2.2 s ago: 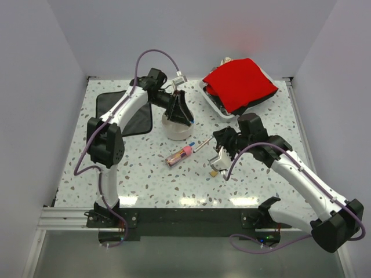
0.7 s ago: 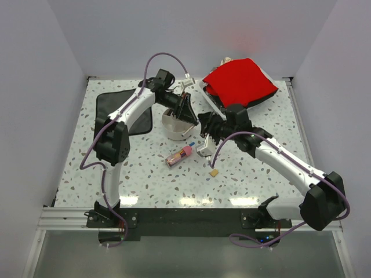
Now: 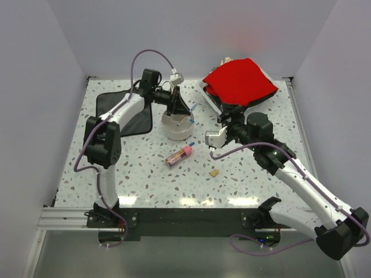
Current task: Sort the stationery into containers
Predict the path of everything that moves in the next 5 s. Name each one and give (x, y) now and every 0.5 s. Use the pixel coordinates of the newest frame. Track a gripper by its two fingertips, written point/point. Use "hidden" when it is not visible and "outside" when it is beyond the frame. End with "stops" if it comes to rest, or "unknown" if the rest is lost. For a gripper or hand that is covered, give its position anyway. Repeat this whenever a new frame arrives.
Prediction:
white pen with lavender cap: (187, 115) (194, 101) (194, 103) (192, 109) (188, 116) stops
white marker with blue cap: (184, 150) (184, 150) (184, 150) (184, 150) (184, 150) (184, 150) (184, 150) (184, 150) (184, 150) (188, 143) (194, 132)
robot's left gripper: (191, 112)/(191, 113) (197, 95)/(197, 96) (197, 100)/(197, 102) (195, 104)/(196, 108) (192, 87)/(195, 96) (146, 73)/(163, 87) (124, 88)/(144, 97) (125, 90)/(144, 99) (125, 91)/(144, 100) (132, 93)/(150, 103) (142, 92)/(158, 102)
robot's right gripper: (221, 120)/(221, 104) (226, 124)/(230, 107) (227, 126)/(230, 109) (226, 126)/(229, 110) (223, 138)/(224, 120) (211, 156)/(206, 147) (204, 153)/(196, 140) (195, 143)/(191, 136) (193, 148)/(190, 143) (193, 146)/(193, 146) (204, 130)/(204, 129)

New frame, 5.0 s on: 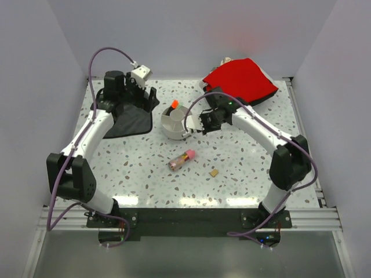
white marker with blue cap: (194, 131) (192, 127) (188, 129) (193, 142) (198, 157) (198, 157) (198, 157) (198, 157) (198, 157) (217, 168) (238, 181)
clear pencil tube with pink cap: (181, 160) (180, 158) (177, 154) stops
robot's left gripper: (144, 92)/(159, 102) (176, 113)/(177, 116) (189, 120)/(188, 120) (194, 125)/(193, 126) (194, 134)/(196, 138) (200, 141)/(203, 147) (199, 147)/(202, 152) (201, 154)/(204, 158) (203, 155)/(203, 155) (210, 131)/(210, 131) (206, 114)/(206, 119)
robot's right gripper: (205, 128)/(205, 128) (208, 119)/(208, 119) (199, 120)/(199, 119) (194, 117)/(194, 117) (216, 109)/(231, 93) (236, 104)/(257, 99) (242, 107)/(264, 103) (246, 105)/(269, 103) (248, 104)/(271, 103) (251, 100)/(274, 97) (261, 102)/(284, 101)

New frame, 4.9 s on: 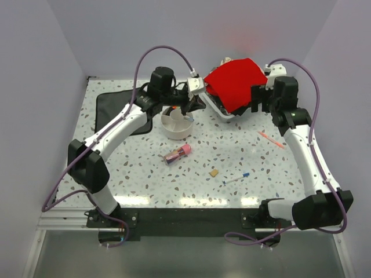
white marker with blue cap: (236, 178) (243, 190) (249, 202) (250, 203) (250, 203) (250, 203) (250, 203) (250, 203) (246, 196) (221, 153) (214, 113)
robot's left gripper: (206, 107)/(206, 107) (218, 147)/(219, 161) (227, 168)/(229, 180) (241, 180)/(242, 191) (247, 197)/(249, 209) (248, 198)/(251, 208) (253, 200)/(254, 205) (254, 198)/(254, 202) (253, 198)/(253, 201) (225, 150)/(226, 152) (210, 100)/(211, 102)
robot's right gripper: (256, 102)/(279, 99) (279, 111)/(302, 117) (293, 88)/(315, 100) (322, 107)/(348, 124) (318, 113)/(344, 128) (317, 114)/(344, 130) (318, 118)/(344, 133) (317, 118)/(344, 134) (315, 120)/(342, 135) (316, 114)/(343, 129) (308, 102)/(333, 112)

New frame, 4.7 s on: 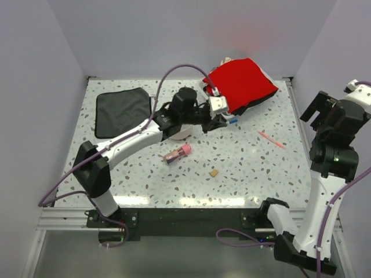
white marker with blue cap: (224, 124) (204, 103) (198, 107) (196, 109) (193, 110) (190, 111) stops
robot's left gripper: (226, 122)/(227, 124) (207, 100)/(207, 102) (197, 101)/(198, 103) (198, 106)/(198, 107) (195, 107)/(196, 108) (189, 102)/(191, 108) (199, 79)/(204, 96) (196, 97)/(200, 112) (195, 97)/(199, 112) (198, 95)/(203, 109) (198, 96)/(203, 109)
robot's right gripper: (314, 109)/(340, 122) (306, 97)/(330, 107) (306, 96)/(331, 105) (307, 95)/(332, 104) (307, 95)/(333, 104) (307, 95)/(333, 103) (282, 108)/(306, 112) (278, 143)/(289, 137) (281, 144)/(286, 138) (279, 145)/(283, 140) (279, 148)/(280, 146)

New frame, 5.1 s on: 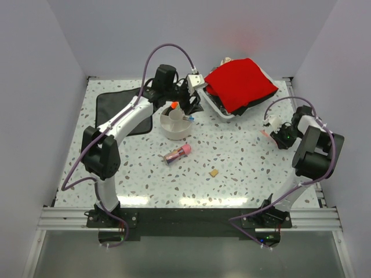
thin orange pen: (272, 139) (268, 134) (247, 140) (233, 140) (224, 139) (216, 139) (217, 137) (209, 96) (190, 82) (170, 93) (164, 106)
robot's left gripper: (198, 95)/(203, 109) (199, 100)/(203, 114) (214, 112)/(211, 120) (221, 129)/(218, 130) (226, 131)/(223, 132) (227, 133)/(224, 133) (225, 132)/(225, 132) (211, 87)/(211, 88) (196, 58)/(197, 59) (170, 94)/(171, 95) (165, 100)/(166, 100)
robot's right gripper: (279, 148)/(281, 146) (278, 139)/(278, 139) (258, 131)/(258, 131) (245, 131)/(245, 130) (234, 128)/(233, 128) (226, 128)/(226, 127) (227, 131)/(221, 120) (247, 120)/(252, 99) (246, 123)/(254, 101) (246, 120)/(257, 100) (246, 121)/(257, 101)

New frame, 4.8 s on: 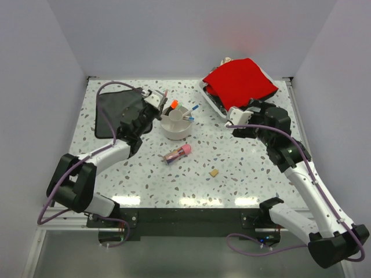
thin orange pen: (163, 104) (166, 110) (168, 115) stops
robot's left gripper: (165, 96)/(166, 97) (166, 102)/(167, 103) (163, 97)/(174, 105) (153, 83)/(170, 95) (140, 105)/(154, 114) (131, 105)/(146, 112) (129, 106)/(144, 113) (129, 107)/(144, 114) (129, 109)/(144, 116) (118, 112)/(138, 113) (116, 113)/(136, 113)
robot's right gripper: (246, 121)/(256, 101) (248, 121)/(258, 101) (246, 121)/(256, 101) (235, 148)/(239, 128) (233, 171)/(226, 157) (218, 174)/(210, 164) (217, 176)/(210, 168) (213, 171)/(213, 170) (194, 128)/(193, 126) (184, 123)/(184, 121) (180, 126)/(179, 122)

